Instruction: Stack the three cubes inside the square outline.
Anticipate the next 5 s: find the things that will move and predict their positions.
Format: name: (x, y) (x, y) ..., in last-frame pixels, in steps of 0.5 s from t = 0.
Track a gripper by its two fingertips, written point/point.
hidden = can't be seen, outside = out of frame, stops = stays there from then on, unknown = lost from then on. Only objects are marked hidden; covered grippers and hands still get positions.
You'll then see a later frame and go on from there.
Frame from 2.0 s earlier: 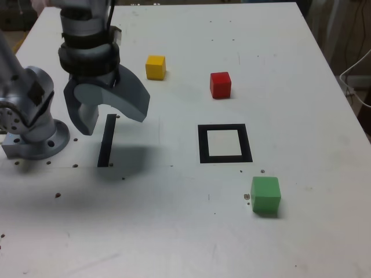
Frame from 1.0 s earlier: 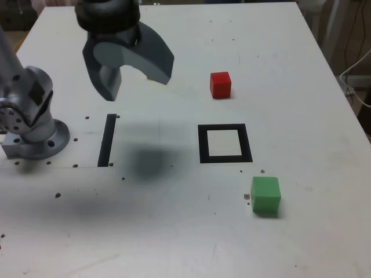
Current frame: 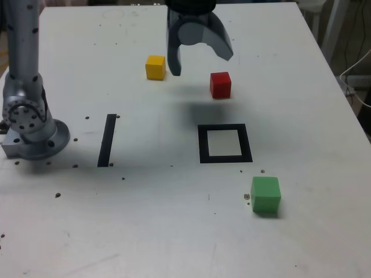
red cube: (220, 85) (220, 85) (220, 85) (220, 85) (217, 85) (212, 86) (210, 85) (209, 101) (217, 122) (221, 131) (219, 134)
gripper: (226, 72)/(181, 69) (235, 74)/(193, 71) (239, 88)/(201, 85) (235, 92)/(204, 90) (228, 92)/(204, 90) (217, 90)/(203, 89) (214, 86)/(203, 84) (206, 102)/(194, 100) (223, 127)/(210, 125) (225, 139)/(212, 137) (225, 139)/(210, 137)

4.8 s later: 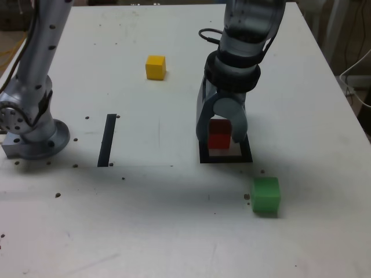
gripper: (222, 138)/(209, 136) (229, 141)/(209, 138) (248, 144)/(209, 136) (254, 143)/(206, 133) (256, 139)/(208, 130) (249, 138)/(202, 128) (234, 113)/(185, 104) (205, 70)/(160, 63) (187, 65)/(144, 56) (176, 68)/(137, 58) (173, 74)/(139, 64)

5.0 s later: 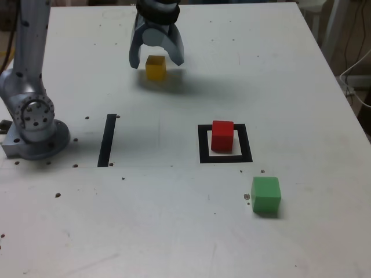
yellow cube: (155, 68) (155, 68) (155, 66) (154, 64) (163, 65) (186, 69) (207, 76) (215, 87) (215, 102) (218, 113) (218, 114)
gripper: (173, 74)/(139, 64) (166, 77)/(142, 70) (162, 75)/(144, 70) (159, 73)/(147, 70) (167, 70)/(154, 66) (195, 75)/(182, 72) (208, 81)/(194, 78) (224, 91)/(210, 87) (216, 106)/(202, 102) (222, 120)/(207, 116) (226, 120)/(208, 115)

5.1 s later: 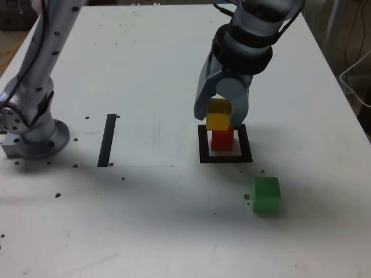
yellow cube: (219, 114) (219, 116) (222, 124) stops
gripper: (227, 121)/(208, 114) (234, 125)/(206, 116) (254, 127)/(205, 111) (252, 121)/(203, 105) (249, 122)/(200, 106) (252, 113)/(200, 100) (272, 121)/(211, 115) (285, 164)/(224, 160) (291, 184)/(234, 178) (289, 192)/(242, 187) (287, 196)/(251, 193)

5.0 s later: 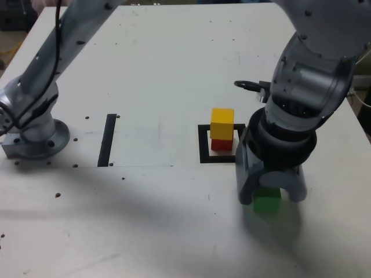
green cube: (265, 195) (264, 183) (263, 171) (257, 156) (244, 137) (231, 118) (223, 106) stops
gripper: (287, 196)/(251, 193) (276, 195)/(253, 194) (269, 194)/(253, 193) (265, 149)/(248, 148) (243, 112)/(226, 110) (232, 110)/(217, 107) (230, 109)/(214, 106) (262, 111)/(208, 103) (263, 107)/(208, 100) (256, 102)/(201, 95) (230, 86)/(174, 81)

